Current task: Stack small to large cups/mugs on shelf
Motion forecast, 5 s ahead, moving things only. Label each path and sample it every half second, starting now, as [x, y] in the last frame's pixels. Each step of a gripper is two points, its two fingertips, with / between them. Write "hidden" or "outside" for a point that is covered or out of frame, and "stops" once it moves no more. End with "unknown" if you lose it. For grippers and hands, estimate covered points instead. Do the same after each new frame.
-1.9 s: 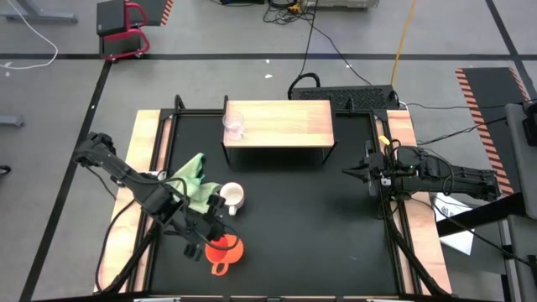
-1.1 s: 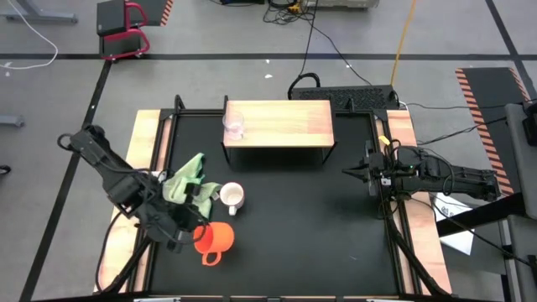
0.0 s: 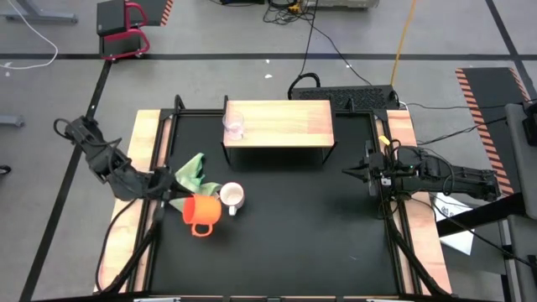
orange mug: [202, 212] [216, 189] [227, 163] [237, 139] [246, 130] [247, 126] [252, 107] [261, 97] [262, 98] [263, 100] [264, 103]
left gripper: [194, 197]/[195, 194] [205, 176]/[205, 173] [213, 154]/[212, 150] [224, 130]/[223, 127] [234, 120]/[233, 117] [236, 115]/[235, 112] [240, 98]/[239, 94] [250, 86]/[250, 82] [253, 87]/[253, 83] [255, 87]/[257, 84] [258, 90]/[259, 86]

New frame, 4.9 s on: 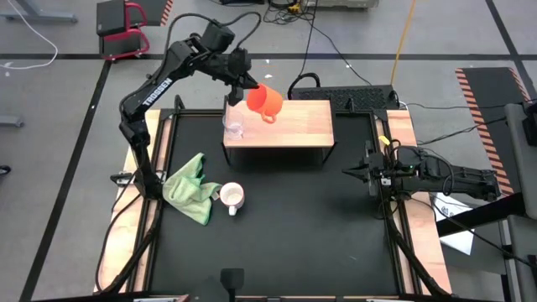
orange mug: [264, 102] [263, 109] [262, 117] [260, 124] [260, 126] [260, 128] [262, 128] [263, 127] [264, 127] stops
left gripper: [258, 88]/[259, 85] [258, 96]/[260, 93] [258, 103]/[260, 100] [258, 111]/[261, 108] [259, 113]/[261, 110] [259, 115]/[262, 112] [261, 116]/[264, 113] [263, 115]/[266, 113] [264, 115]/[267, 113] [266, 117]/[269, 114] [269, 117]/[271, 115]

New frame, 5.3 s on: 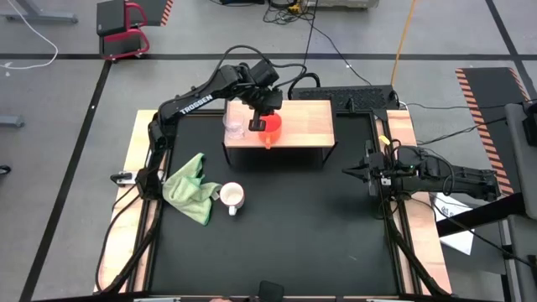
orange mug: [268, 128] [268, 128] [268, 130] [270, 129] [280, 141] [293, 176] [292, 208] [295, 213] [298, 215] stops
left gripper: [270, 117]/[273, 115] [270, 117]/[273, 115] [269, 119]/[273, 116] [268, 119]/[276, 116] [268, 120]/[280, 116] [268, 120]/[281, 117] [268, 118]/[279, 114] [272, 128]/[282, 124] [276, 140]/[285, 135] [278, 156]/[286, 151] [277, 168]/[284, 163]

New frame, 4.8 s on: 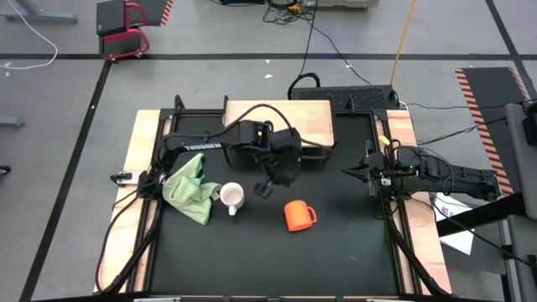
left gripper: [279, 168]/[287, 163] [274, 169]/[279, 163] [222, 164]/[222, 160] [219, 165]/[219, 161] [216, 165]/[216, 163] [218, 167]/[218, 164] [219, 169]/[219, 166] stops
right gripper: [342, 172]/[342, 170] [342, 172]/[342, 170] [337, 185]/[337, 183] [337, 186]/[337, 184] [336, 187]/[336, 185] [336, 187]/[336, 186] [336, 188]/[336, 186] [332, 192]/[332, 190] [326, 199]/[326, 197] [320, 207]/[320, 205] [314, 215]/[314, 214]

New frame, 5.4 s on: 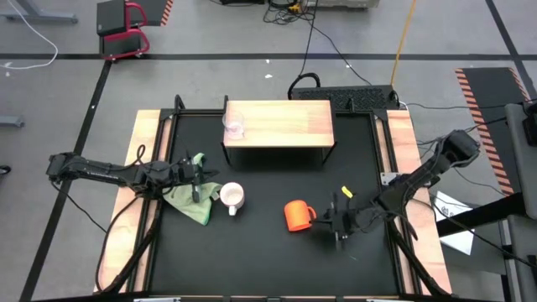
right gripper: [309, 222]/[309, 221] [310, 225]/[310, 223] [311, 227]/[311, 225] [311, 231]/[312, 228] [312, 238]/[314, 233] [312, 240]/[315, 232] [309, 234]/[315, 223] [309, 228]/[315, 217] [308, 223]/[314, 212] [310, 220]/[313, 212] [309, 218]/[312, 213]

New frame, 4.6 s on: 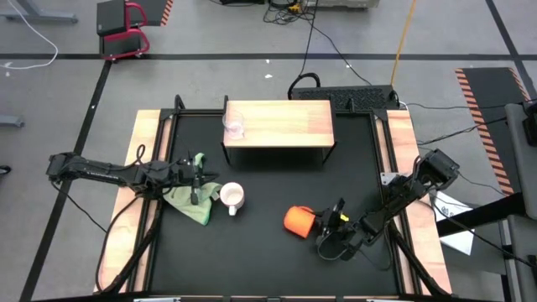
orange mug: [300, 221] [298, 221] [297, 221] [313, 211] [325, 221] [331, 224] [327, 225] [330, 225] [335, 221] stops
right gripper: [310, 219]/[313, 212] [309, 218]/[311, 213] [308, 217]/[310, 214] [322, 207]/[325, 205] [326, 213]/[328, 210] [331, 217]/[332, 214] [326, 218]/[327, 215] [327, 219]/[329, 213] [330, 218]/[335, 209] [329, 218]/[334, 207] [332, 216]/[336, 205]

